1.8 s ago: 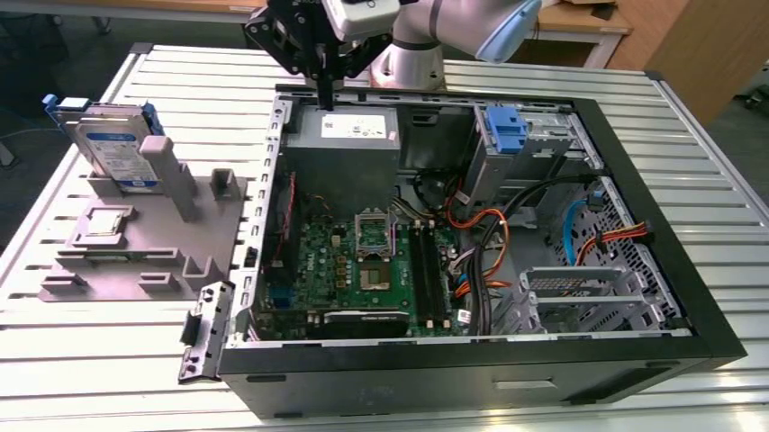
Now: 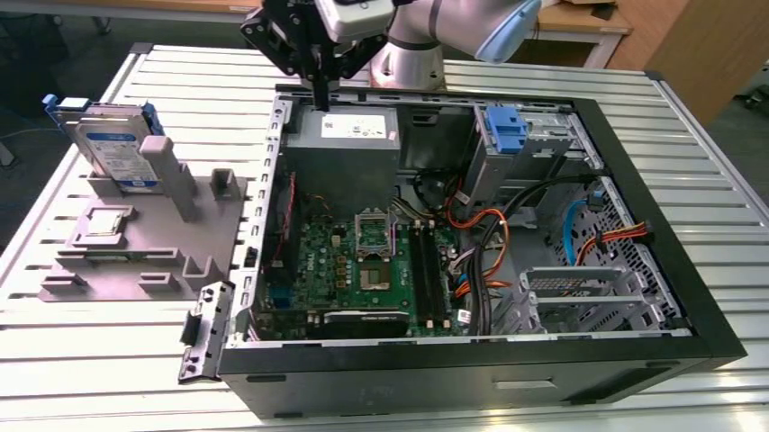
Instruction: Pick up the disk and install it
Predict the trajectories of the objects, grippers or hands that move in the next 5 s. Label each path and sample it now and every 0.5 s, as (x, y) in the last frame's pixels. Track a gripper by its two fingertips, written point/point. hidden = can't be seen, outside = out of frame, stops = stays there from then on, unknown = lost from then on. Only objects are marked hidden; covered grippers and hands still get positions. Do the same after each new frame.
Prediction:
gripper: (326, 106)/(325, 106) (324, 106)/(323, 106) (320, 106)/(320, 106) (318, 107)/(318, 107) (316, 107)/(315, 107) (314, 107)/(314, 107) stops

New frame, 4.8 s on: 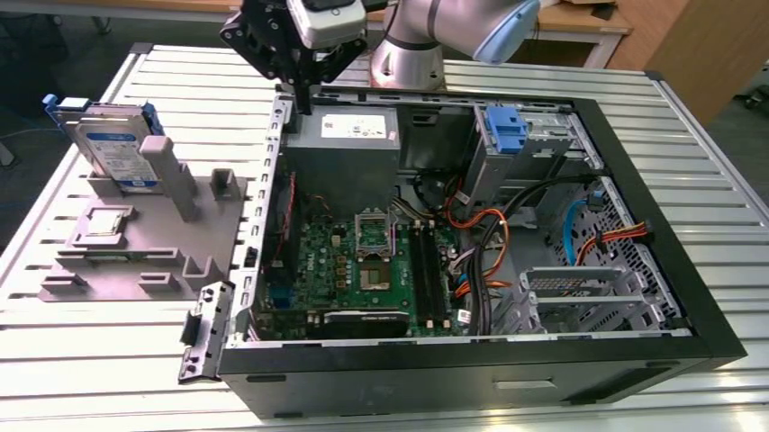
gripper: (308, 109)/(308, 109) (307, 110)/(307, 110) (307, 110)/(306, 110) (306, 110)/(305, 110) (304, 110)/(304, 110) (303, 111)/(303, 111) (302, 111)/(302, 111) (301, 112)/(301, 112) (299, 112)/(299, 112) (296, 112)/(296, 112) (292, 112)/(292, 112)

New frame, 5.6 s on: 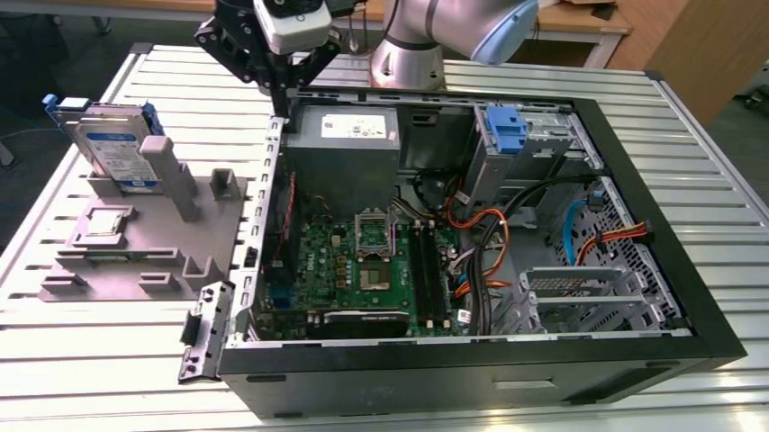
gripper: (287, 112)/(287, 112) (284, 112)/(284, 112) (282, 112)/(281, 112) (279, 112)/(279, 112) (277, 112)/(277, 112) (274, 112)/(274, 112) (272, 112)/(271, 112) (269, 111)/(269, 111) (267, 111)/(266, 111) stops

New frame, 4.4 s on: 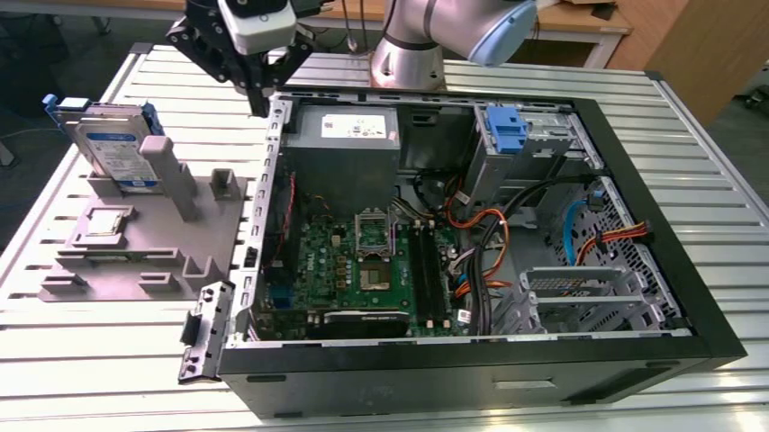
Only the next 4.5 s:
gripper: (265, 111)/(265, 111) (262, 111)/(262, 111) (260, 111)/(260, 111) (258, 111)/(258, 111) (256, 111)/(256, 111) (254, 111)/(254, 111) (252, 111)/(252, 111) (250, 111)/(249, 111) stops

